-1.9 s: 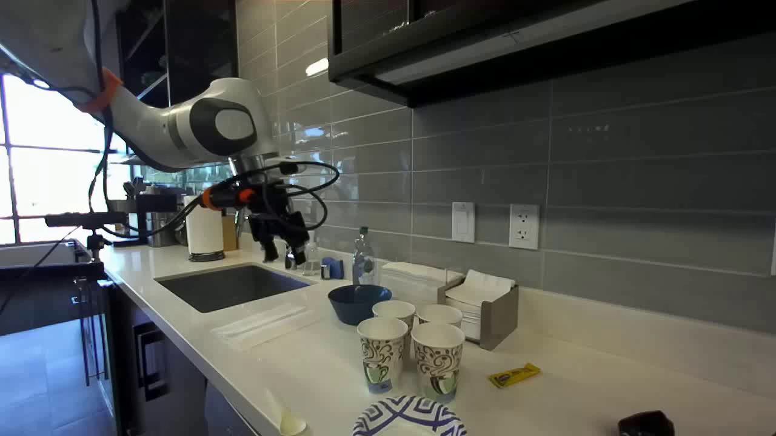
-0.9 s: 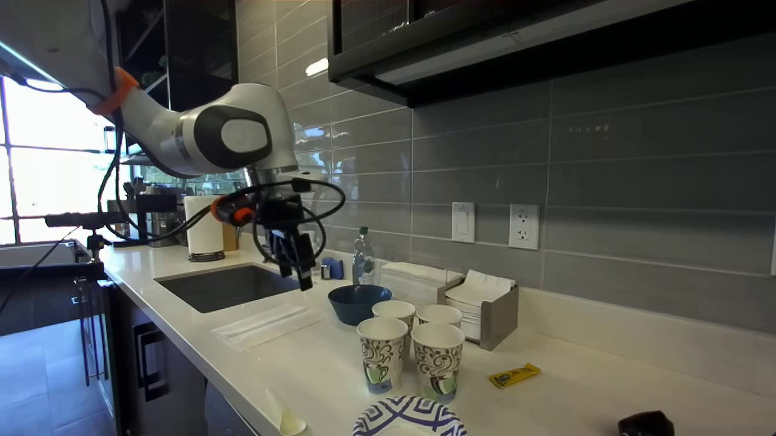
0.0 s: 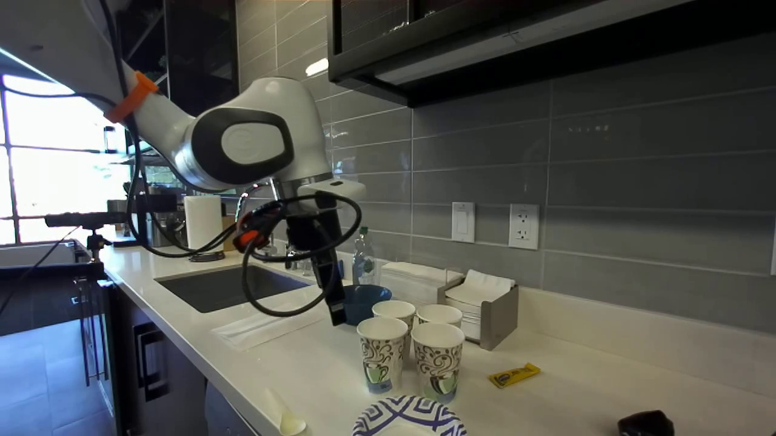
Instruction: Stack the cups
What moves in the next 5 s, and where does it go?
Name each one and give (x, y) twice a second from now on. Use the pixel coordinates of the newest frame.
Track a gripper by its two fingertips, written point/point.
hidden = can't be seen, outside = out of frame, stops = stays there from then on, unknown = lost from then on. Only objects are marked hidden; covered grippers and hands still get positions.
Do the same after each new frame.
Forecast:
patterned paper cup: (382, 355) (382, 355) (385, 354) (387, 354) (389, 354) (388, 354) (387, 354) (374, 353) (352, 342) (353, 286) (366, 258)
gripper: (339, 321)/(331, 299) (363, 338)/(352, 315) (374, 347)/(365, 329) (376, 342)/(372, 333) (383, 347)/(373, 326) (389, 357)/(379, 330) (386, 362)/(382, 348) (378, 354)/(377, 352) (353, 340)/(353, 340) (354, 276)/(353, 275) (370, 235)/(370, 235)

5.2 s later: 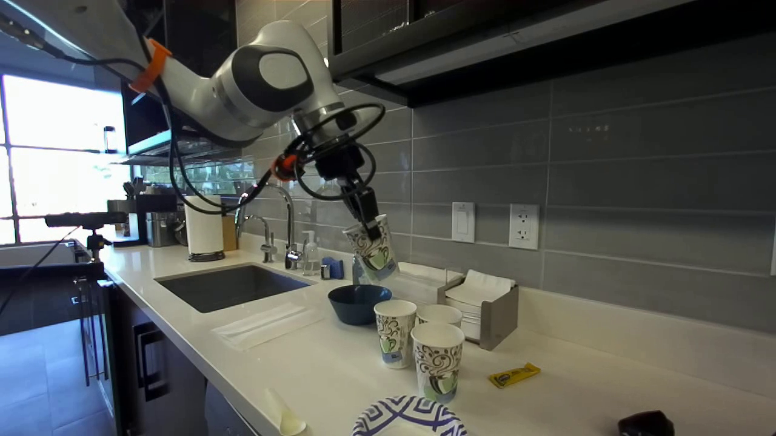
patterned paper cup: (372, 248) (379, 269) (382, 279) (393, 320) (395, 328) stops
patterned paper cup: (438, 362) (438, 362) (438, 362) (438, 362) (438, 362) (438, 362) (438, 362) (438, 364) (439, 366) (447, 351) (465, 316)
gripper: (377, 238)/(376, 238) (384, 261)/(383, 261) (389, 271)/(389, 271) (395, 276)/(386, 272) (399, 273)/(381, 264) (416, 292)/(401, 277) (427, 329)/(420, 307) (434, 364)/(429, 338) (441, 372)/(439, 359) (451, 359)/(450, 358) (469, 317)/(469, 316)

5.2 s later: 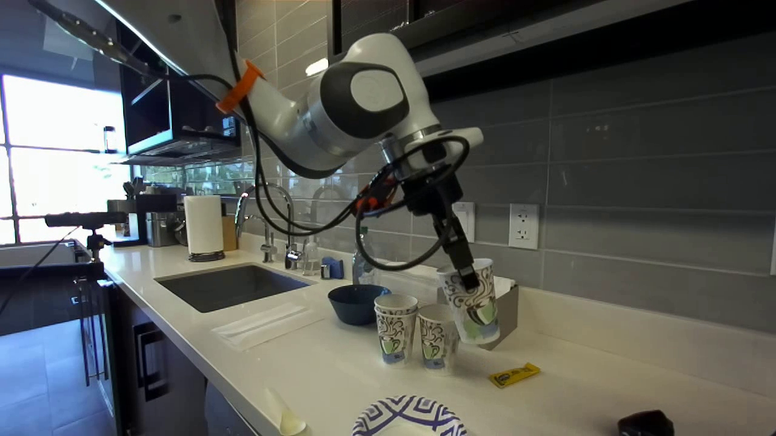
patterned paper cup: (472, 302) (456, 261) (439, 264) (436, 279) (439, 291) (438, 295) (437, 308) (440, 333) stops
gripper: (473, 287)/(473, 286) (459, 240)/(459, 240) (439, 252)/(439, 252) (444, 267)/(443, 266) (447, 272)/(447, 271) (446, 277)/(445, 276) (445, 283)/(443, 281) (447, 284)/(435, 273) (418, 291)/(403, 273) (411, 318)/(398, 297) (407, 334)/(396, 313)

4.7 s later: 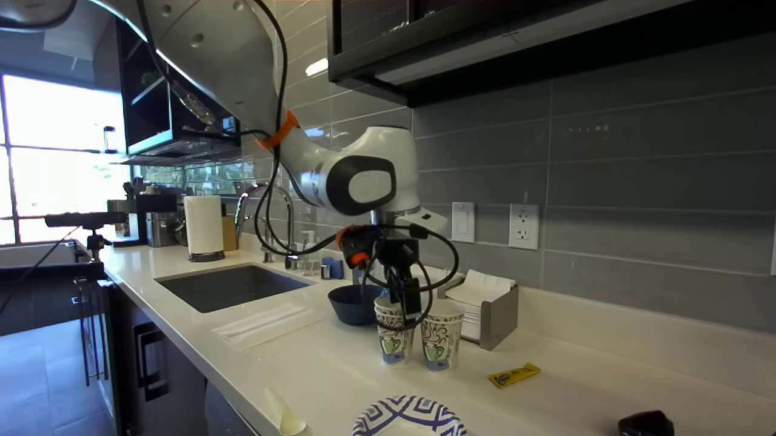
patterned paper cup: (395, 328) (395, 328) (389, 322) (388, 313) (392, 280) (411, 250) (420, 250) (425, 262) (431, 270) (434, 275) (438, 312)
patterned paper cup: (394, 334) (394, 334) (389, 328) (388, 319) (393, 286) (413, 256) (422, 257) (427, 269) (432, 277) (435, 282) (438, 319)
gripper: (409, 327)/(396, 304) (404, 336)/(397, 320) (397, 325)/(396, 324) (395, 317)/(395, 316) (400, 283)/(399, 282) (420, 245)/(419, 244) (431, 249)/(430, 248) (432, 260)/(431, 259) (438, 270)/(437, 269) (442, 272)/(441, 271) (446, 277)/(439, 270)

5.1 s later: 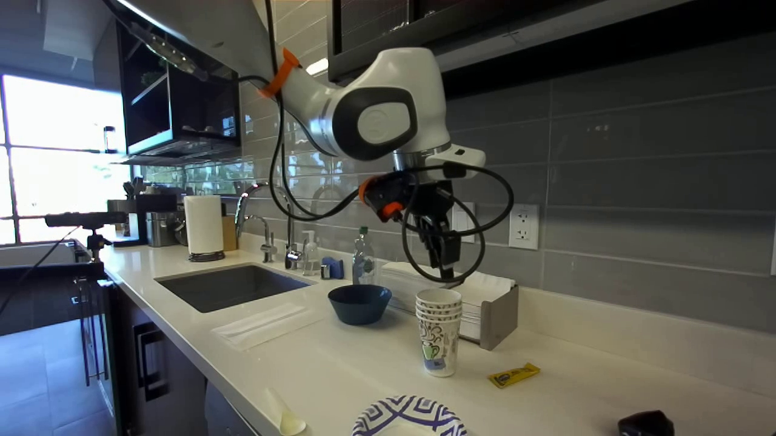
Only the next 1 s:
gripper: (447, 278)/(438, 268) (452, 274)/(433, 253) (444, 267)/(426, 247)

